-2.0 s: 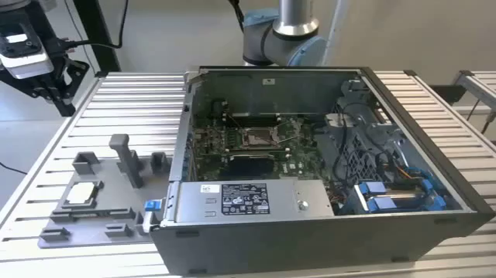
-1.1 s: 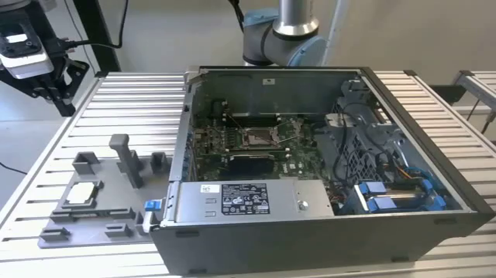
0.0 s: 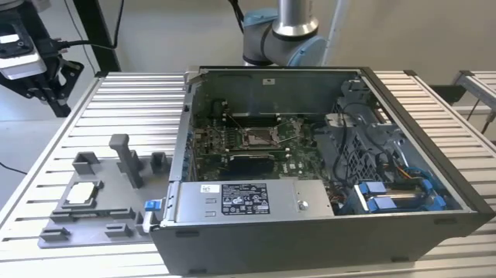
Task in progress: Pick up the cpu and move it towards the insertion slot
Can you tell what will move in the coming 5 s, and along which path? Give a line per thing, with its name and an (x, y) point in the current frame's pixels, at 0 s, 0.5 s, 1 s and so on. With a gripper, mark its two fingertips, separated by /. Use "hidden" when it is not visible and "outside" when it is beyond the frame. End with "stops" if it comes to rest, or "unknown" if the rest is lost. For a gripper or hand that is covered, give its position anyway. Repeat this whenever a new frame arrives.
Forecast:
gripper: (63, 110)/(63, 110) (57, 115)/(57, 115) (53, 117)/(53, 117) (53, 117)/(53, 117) (53, 118)/(53, 118) (53, 118)/(53, 118) (53, 118)/(53, 118) (53, 118)/(53, 118) (77, 112)/(20, 112) stops

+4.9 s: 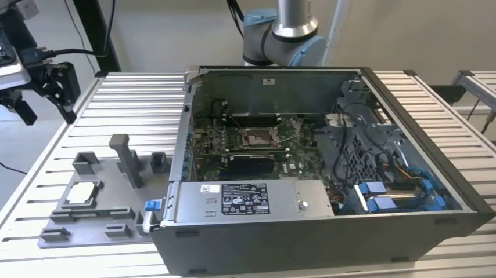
gripper: (77, 114)/(20, 114) (77, 116)/(21, 116) (78, 118)/(22, 119) (78, 121)/(23, 121) (79, 123)/(24, 124) (79, 124)/(24, 124) (79, 124)/(24, 124) (79, 124)/(24, 125) (80, 127)/(26, 127) (82, 131)/(29, 131) (83, 136)/(30, 137)

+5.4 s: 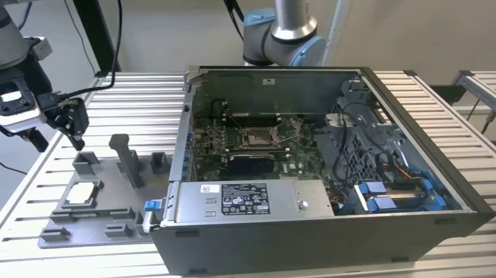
gripper: (84, 140)/(31, 141) (85, 144)/(33, 145) (86, 148)/(35, 149) (87, 152)/(37, 153) (88, 155)/(37, 156) (89, 158)/(39, 159) (90, 162)/(41, 163) (91, 165)/(42, 166) (92, 169)/(44, 170) (92, 173)/(44, 174) (93, 177)/(45, 178)

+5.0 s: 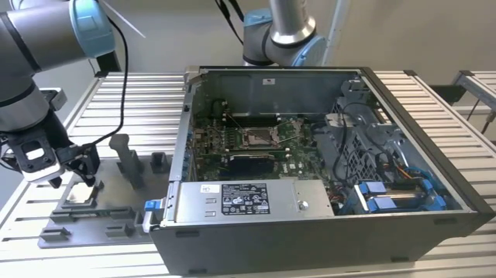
gripper: (93, 177)/(45, 178) (94, 180)/(47, 181) (95, 182)/(48, 183) (95, 183)/(49, 185) (96, 185)/(50, 186) stops

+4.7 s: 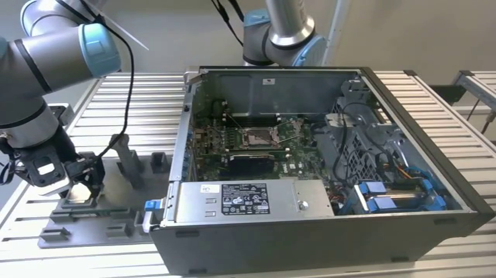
silver square CPU: (81, 193) (80, 193) (80, 192) (80, 192) (80, 192) (78, 190) (73, 184) (67, 176) (61, 168) (55, 161) (48, 153)
gripper: (97, 186)/(52, 187) (97, 186)/(52, 187) (77, 190)/(77, 190) (77, 190)/(77, 190) (77, 190)/(77, 190) (77, 189)/(77, 189) (73, 184)/(73, 184) (68, 177)/(68, 177) (64, 170)/(64, 170) (58, 163)/(58, 163) (53, 155)/(53, 155)

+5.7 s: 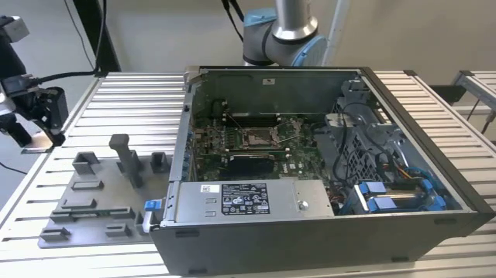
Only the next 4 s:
silver square CPU: (40, 142) (36, 138) (33, 133) (29, 129) (31, 127) (38, 127) (47, 127) (55, 126) (63, 126)
gripper: (45, 143)/(45, 143) (38, 134)/(38, 134) (34, 127)/(34, 127) (33, 126)/(33, 126) (35, 126)/(35, 126) (42, 126)/(42, 126) (50, 126)/(50, 126) (59, 126)/(59, 126) (67, 126)/(67, 126)

